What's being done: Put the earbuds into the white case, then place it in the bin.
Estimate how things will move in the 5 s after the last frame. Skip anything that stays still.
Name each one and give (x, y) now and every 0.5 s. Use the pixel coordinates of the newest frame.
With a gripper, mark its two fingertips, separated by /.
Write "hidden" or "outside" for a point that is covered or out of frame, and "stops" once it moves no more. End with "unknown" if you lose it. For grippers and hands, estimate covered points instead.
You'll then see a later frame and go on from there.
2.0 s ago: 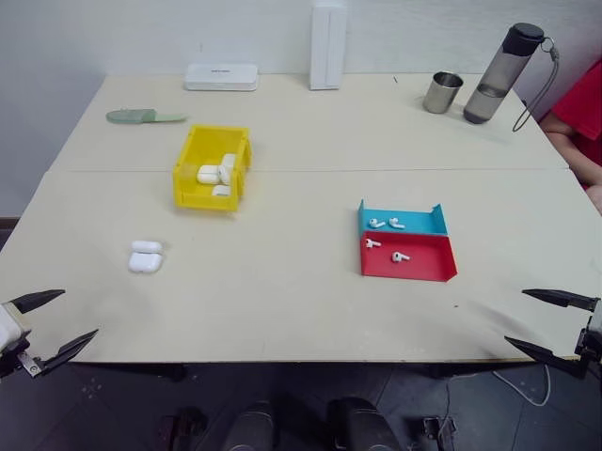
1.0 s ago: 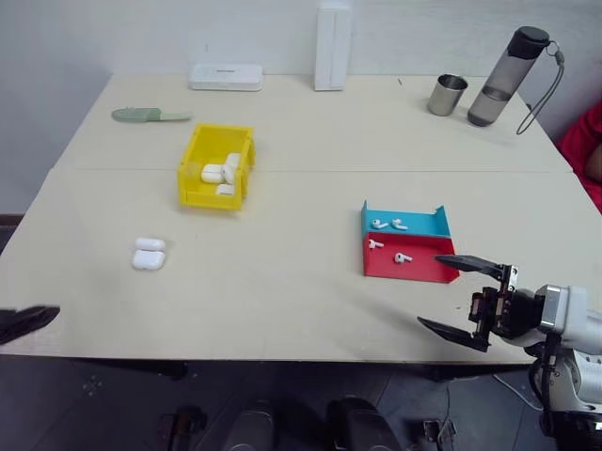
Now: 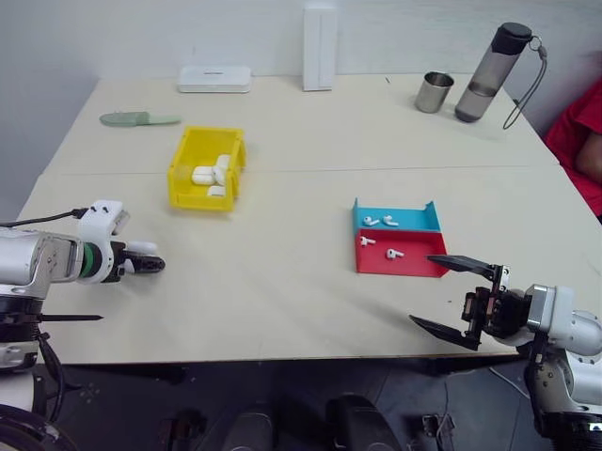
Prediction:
white earbud charging case: (141, 258) (140, 262) (198, 245) (286, 256) (299, 266) (301, 269) stops
white earbud: (393, 255) (392, 254) (400, 256) (404, 257) stops
white earbud: (389, 222) (388, 221) (396, 222) (401, 224) (405, 225) (403, 224) (401, 224) (401, 224) hidden (402, 223) (401, 223)
left gripper: (154, 260)/(166, 265) (150, 266)/(157, 272) (192, 240)/(213, 263) (280, 242)/(300, 282) (294, 251)/(313, 291) (296, 254)/(316, 294) (297, 254)/(318, 295) (296, 254)/(317, 294) (296, 253)/(317, 294) (296, 254)/(316, 294) (297, 257)/(316, 299)
right gripper: (426, 257)/(408, 316) (425, 254)/(407, 312) (443, 258)/(422, 314) (500, 282)/(474, 331) (440, 246)/(422, 289) (411, 245)/(402, 267) (402, 247)/(396, 266) (403, 248)/(398, 263) (403, 251)/(400, 261) stops

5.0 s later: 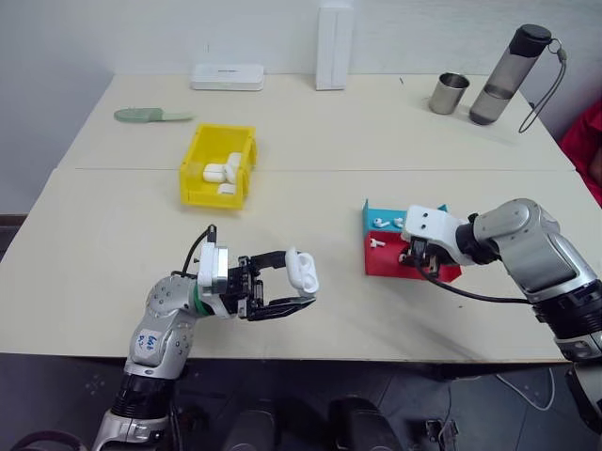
white earbud charging case: (302, 272) (312, 257) (317, 252) (317, 255) (317, 263) (317, 263) (325, 264) (318, 261) (304, 256) (288, 259) (290, 258)
white earbud: (404, 257) (384, 215) (326, 233) (322, 236) (325, 247) (323, 248) (333, 251) (324, 250) (308, 245) (292, 248) (293, 247)
left gripper: (297, 257)/(316, 299) (308, 242)/(325, 286) (313, 236)/(331, 282) (313, 240)/(331, 286) (313, 248)/(330, 294) (313, 249)/(329, 294) (321, 248)/(336, 293) (314, 246)/(330, 291) (300, 241)/(317, 285) (283, 245)/(302, 284) (286, 244)/(305, 284)
right gripper: (404, 253)/(401, 262) (381, 204)/(377, 221) (324, 219)/(319, 241) (320, 223)/(315, 243) (324, 236)/(319, 254) (321, 237)/(317, 255) (333, 241)/(328, 258) (349, 238)/(344, 269) (436, 239)/(423, 289) (501, 235)/(474, 269) (415, 189)/(398, 219)

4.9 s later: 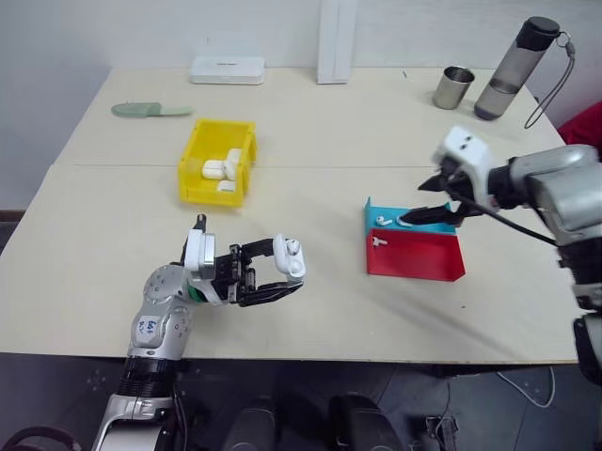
white earbud charging case: (290, 258) (293, 258) (297, 258) (298, 258) (297, 259) (297, 260) (297, 259) (301, 243) (308, 228) (309, 228) (312, 231)
white earbud: (293, 247) (296, 247) (300, 246) (301, 247) (300, 248) (300, 249) (300, 248) (303, 231) (310, 218) stops
white earbud: (403, 222) (397, 221) (391, 219) (388, 218) (388, 218) (387, 218) (387, 201) (367, 186) (333, 207) (317, 222) (320, 231)
left gripper: (285, 244)/(304, 284) (289, 244)/(308, 283) (292, 244)/(312, 283) (293, 245)/(313, 284) (293, 246)/(312, 285) (293, 247)/(312, 285) (293, 245)/(312, 285) (295, 230)/(316, 268) (302, 218)/(324, 254) (304, 218)/(325, 254) (307, 221)/(328, 257)
right gripper: (418, 188)/(400, 219) (405, 195)/(392, 222) (392, 203)/(385, 224) (388, 209)/(384, 225) (388, 213)/(385, 224) (387, 214)/(384, 224) (387, 196)/(384, 206) (367, 178)/(362, 190) (333, 196)/(327, 209) (317, 211)/(312, 225) (320, 220)/(315, 234)

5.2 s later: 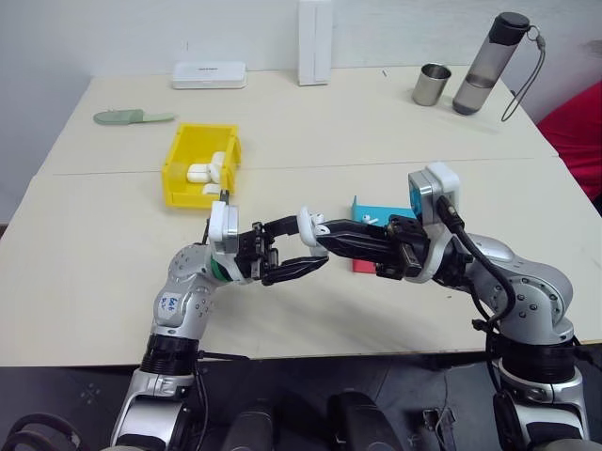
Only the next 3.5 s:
white earbud charging case: (313, 232) (309, 228) (310, 250) (290, 238) (258, 219) (226, 200) (207, 183) (208, 175)
white earbud: (316, 221) (312, 218) (315, 241) hidden hidden hidden hidden hidden
white earbud: (321, 234) (318, 235) (318, 257) hidden hidden hidden hidden hidden
left gripper: (309, 222)/(329, 258) (304, 219)/(325, 254) (306, 232)/(318, 272) (284, 224)/(299, 258) (250, 209)/(270, 237) (215, 194)/(241, 216) (193, 176)/(224, 190) (193, 164)/(225, 174)
right gripper: (321, 224)/(316, 238) (325, 225)/(324, 256) (358, 229)/(357, 259) (389, 223)/(375, 249) (436, 209)/(408, 240) (483, 196)/(441, 230) (468, 193)/(418, 237) (441, 197)/(394, 242)

